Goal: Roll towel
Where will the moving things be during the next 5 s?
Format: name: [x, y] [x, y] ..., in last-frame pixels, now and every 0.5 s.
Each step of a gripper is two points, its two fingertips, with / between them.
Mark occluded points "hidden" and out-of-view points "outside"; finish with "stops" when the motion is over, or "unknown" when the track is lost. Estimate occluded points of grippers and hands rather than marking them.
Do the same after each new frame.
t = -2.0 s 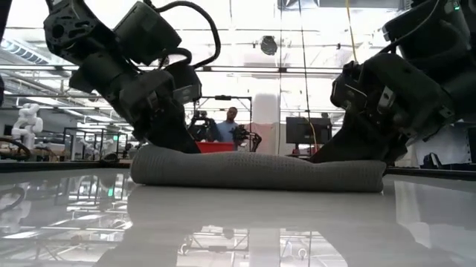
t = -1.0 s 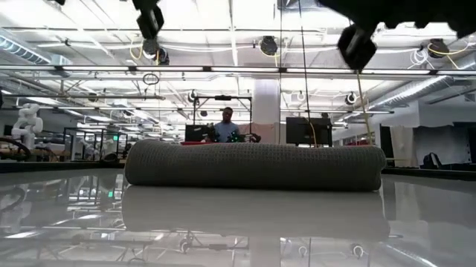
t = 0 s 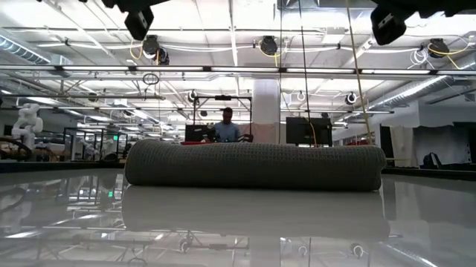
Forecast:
robot's left gripper: outside [161, 19]/[161, 19] [155, 41]/[155, 41] [145, 40]/[145, 40] [133, 52]/[133, 52] [129, 63]/[129, 63] [126, 58]/[126, 58] [125, 59]/[125, 59] [121, 56]/[121, 56] [122, 60]/[122, 60] [122, 60]/[122, 60]
robot's right gripper: outside outside [368, 18]/[368, 18] [385, 31]/[385, 31] [405, 50]/[405, 50] [409, 56]/[409, 56] [403, 43]/[403, 43] [393, 45]/[393, 45] [388, 58]/[388, 58] [377, 75]/[377, 75] [378, 61]/[378, 61]

